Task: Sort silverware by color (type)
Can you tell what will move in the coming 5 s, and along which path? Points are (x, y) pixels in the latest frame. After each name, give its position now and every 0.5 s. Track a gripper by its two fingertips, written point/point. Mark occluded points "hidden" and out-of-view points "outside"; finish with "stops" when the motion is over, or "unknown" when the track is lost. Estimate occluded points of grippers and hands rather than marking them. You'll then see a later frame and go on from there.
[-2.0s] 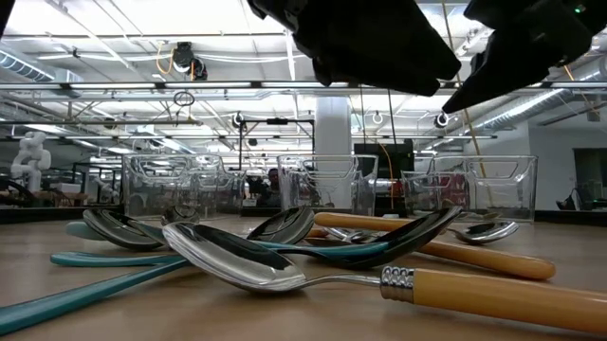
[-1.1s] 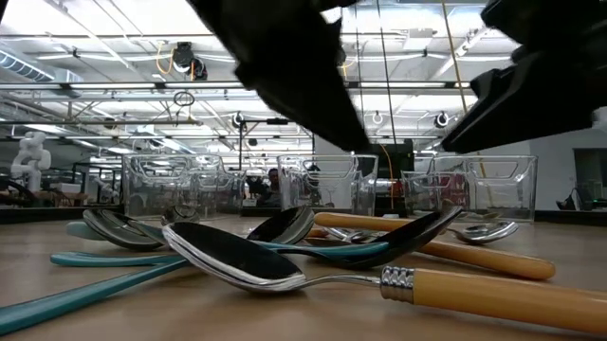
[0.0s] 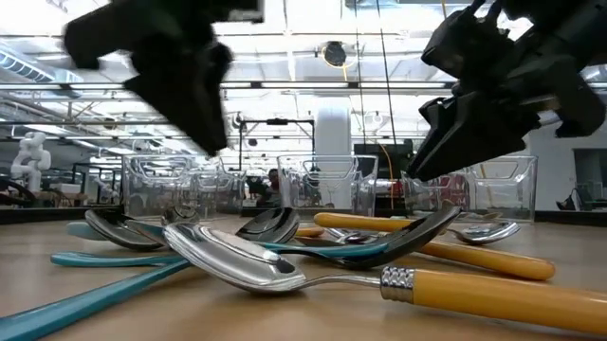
pale blue handled spoon: (161, 233) (161, 233) (161, 233) (161, 233) (161, 233) (161, 233) (159, 234) (150, 235) (135, 236) stops
teal handled spoon: (232, 242) (232, 242) (232, 242) (232, 242) (232, 242) (232, 242) (231, 239) (234, 230) (237, 211) (234, 243) (217, 235)
robot's left gripper: (227, 147)/(217, 154) (178, 190)/(165, 201) (132, 193)/(117, 198) (124, 176)/(112, 182) (138, 197)/(129, 210) (142, 202)/(131, 214) (124, 213)/(105, 223) (147, 225)/(137, 234) (157, 234)/(149, 246) (139, 190)/(127, 200) (93, 201)/(76, 210)
robot's right gripper: (416, 188)/(408, 186) (407, 170)/(399, 169) stops

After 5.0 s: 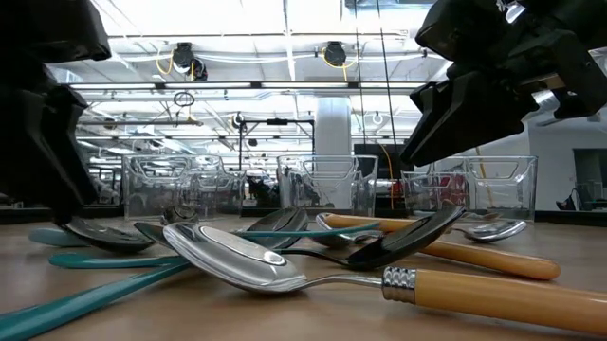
pale blue handled spoon: (135, 236) (135, 236) (135, 236) (135, 236) (137, 236) (147, 234) (180, 211) (219, 182) (277, 123) (316, 102) (338, 102)
robot's left gripper: (93, 201)/(76, 210) (94, 188)/(69, 192) (61, 195)/(36, 203) (53, 219)/(30, 230) (82, 244)/(65, 256) (77, 264)/(70, 269) (98, 246)/(94, 250) (137, 210)/(136, 214) (217, 121)/(216, 123) (275, 82)/(273, 84) (285, 91)/(283, 94)
robot's right gripper: (410, 173)/(401, 172) (410, 173)/(401, 172) (410, 173)/(401, 172) (410, 173)/(401, 172) (410, 173)/(401, 172) (410, 173)/(401, 172) (410, 173)/(401, 172) (410, 172)/(401, 170) (434, 89)/(425, 98) (458, 16)/(451, 32) outside/(441, 3)

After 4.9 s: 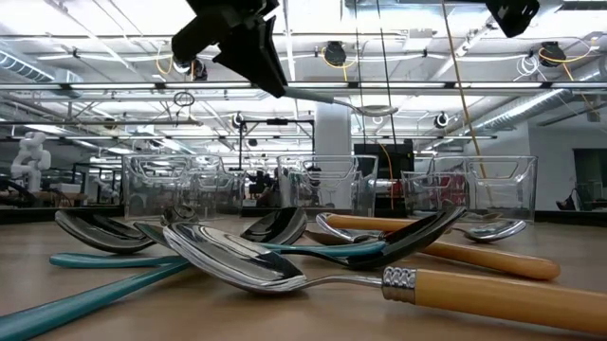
pale blue handled spoon: (338, 101) (338, 102) (340, 104) (344, 113) (351, 114) (352, 118) (352, 125) (364, 119) (380, 110) (390, 90) (416, 46)
robot's left gripper: (285, 91)/(283, 94) (286, 89)/(282, 93) (290, 86)/(286, 91) (299, 85)/(293, 91) (307, 84)/(301, 90) (307, 91)/(301, 97) (307, 91)/(301, 97) (321, 82)/(313, 93) (340, 58)/(336, 68) (332, 48)/(332, 68) outside
robot's right gripper: outside/(442, 7) (424, 7)/(423, 20) (390, 43)/(393, 53) (354, 72)/(357, 83) (327, 77)/(330, 98) (297, 96)/(303, 115) (301, 114)/(303, 120) (308, 116)/(309, 118) (335, 93)/(335, 96) (348, 105)/(348, 108) (380, 16)/(380, 19)

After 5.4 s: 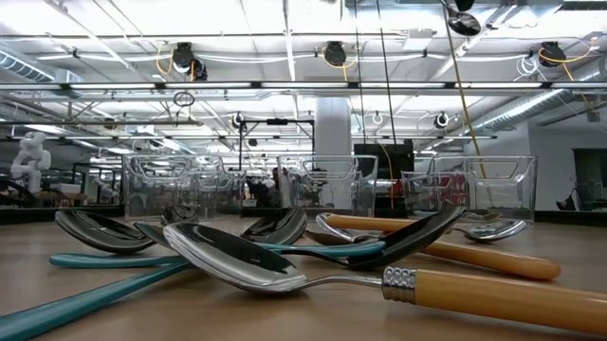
pale blue handled spoon: (447, 3) (436, 53) (433, 92) (432, 118) (439, 145) (437, 164) (440, 177) (442, 182) (443, 190) stops
robot's left gripper: outside (367, 71)/(375, 68) (347, 77)/(352, 71) (344, 37)/(346, 25) (356, 32)/(357, 19) stops
robot's right gripper: outside (408, 43)/(409, 44) (413, 91)/(414, 92) (427, 123)/(428, 124) (431, 144)/(433, 145) (422, 167)/(424, 168) (425, 174)/(427, 174) (427, 175)/(430, 176) (428, 185)/(432, 186) (428, 184)/(436, 185) (419, 142)/(428, 146)

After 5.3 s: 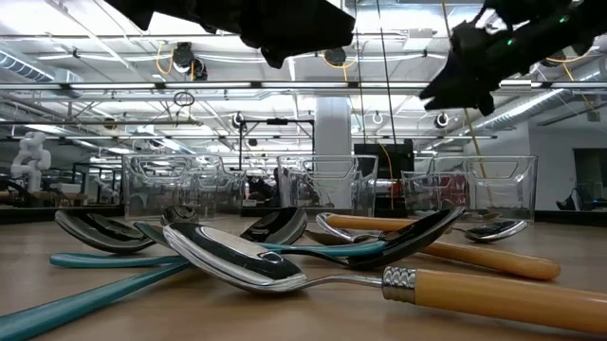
pale blue handled spoon: (389, 238) (389, 238) (389, 238) (389, 238) (389, 238) (389, 238) (388, 238) (383, 234) (377, 227) (373, 207) (370, 165)
yellow handled spoon: (439, 248) (439, 248) (439, 248) (439, 248) (439, 248) (439, 248) (439, 248) (432, 243) (415, 241) (414, 246) (414, 246)
robot's left gripper: (352, 38)/(354, 25) (344, 61)/(345, 51) (322, 104)/(320, 98) (316, 113)/(313, 108) (319, 109)/(317, 103) (321, 105)/(320, 98) (324, 101)/(323, 94) (327, 96)/(327, 88) (330, 92)/(329, 83) (330, 92)/(329, 84) (325, 98)/(329, 93)
robot's right gripper: (418, 104)/(424, 113) (436, 89)/(435, 98) (471, 102)/(457, 111) (460, 147)/(446, 151) (413, 167)/(405, 166) (401, 186)/(393, 182) (403, 238)/(395, 229) (416, 255)/(408, 249) (417, 255)/(414, 252) (413, 241)/(410, 239) (406, 206)/(403, 204)

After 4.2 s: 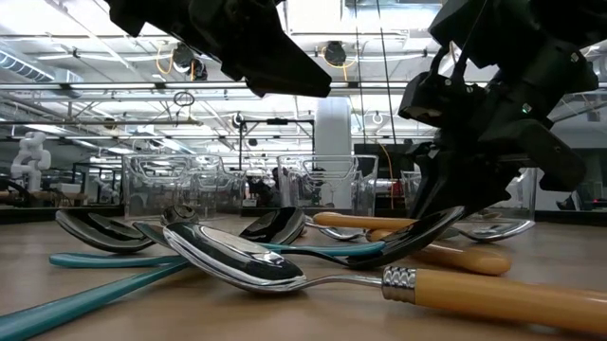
pale blue handled spoon: (377, 226) (371, 193) (369, 147) (370, 123) (373, 114) (375, 105) (376, 106) (376, 113) (375, 120) (376, 124) (377, 127)
robot's left gripper: (330, 92)/(329, 83) (329, 94)/(330, 88) (325, 99)/(329, 93) (327, 101)/(342, 65) (327, 101)/(343, 44) (314, 122)/(326, 66) (328, 114)/(338, 72) (328, 142)/(339, 111) (332, 138)/(340, 115) (335, 133)/(337, 128) (338, 136)/(339, 132)
robot's right gripper: (415, 253)/(412, 251) (406, 216)/(403, 214) (408, 186)/(405, 184) (412, 125)/(409, 124) (416, 129)/(412, 127) (419, 126)/(415, 125) (418, 129)/(414, 128) (412, 141)/(407, 138) (414, 143)/(409, 140) (415, 145)/(411, 142) (421, 149)/(417, 146)

